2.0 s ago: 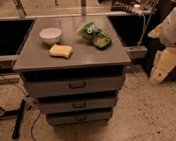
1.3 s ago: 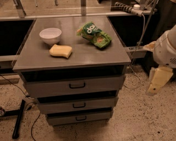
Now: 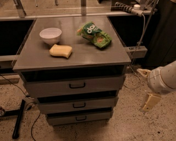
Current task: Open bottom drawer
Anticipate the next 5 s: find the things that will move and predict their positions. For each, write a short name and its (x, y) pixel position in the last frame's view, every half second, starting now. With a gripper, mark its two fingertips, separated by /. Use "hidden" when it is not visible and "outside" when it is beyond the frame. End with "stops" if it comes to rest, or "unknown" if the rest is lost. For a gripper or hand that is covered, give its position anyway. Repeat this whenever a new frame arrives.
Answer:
gripper with tan fingers: (137, 70)/(142, 111) (131, 78)/(134, 117) (125, 85)/(127, 122) (119, 92)/(121, 127) (116, 95)/(118, 129) (114, 98)/(116, 130) (111, 102)/(114, 131) (110, 104)/(113, 132) (109, 105)/(112, 132) (109, 106)/(110, 132) (108, 108)/(109, 134)

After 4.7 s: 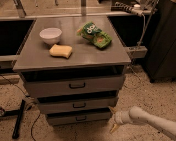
gray drawer with black handle: (80, 117) (80, 117) (80, 117) (80, 117) (80, 117) (80, 117) (80, 118) (80, 119) (80, 121) stops
gripper with tan fingers: (108, 106)/(110, 133) (107, 109)/(108, 134) (106, 110)/(107, 134) (103, 108)/(102, 129) (101, 107)/(99, 127) (100, 107)/(99, 126) (98, 109)/(98, 121) (98, 112)/(98, 121) (98, 116)/(98, 122) stops

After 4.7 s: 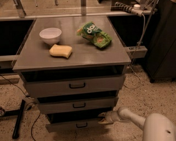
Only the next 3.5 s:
gray drawer with black handle: (80, 121) (80, 121) (80, 123) (81, 125) stops
gripper with tan fingers: (98, 116)/(98, 122) (98, 117)/(98, 123) (100, 121)/(100, 127) (103, 126)/(103, 132) (105, 132)/(105, 137) (105, 131)/(105, 137) (105, 131)/(105, 136) (106, 127)/(105, 140)

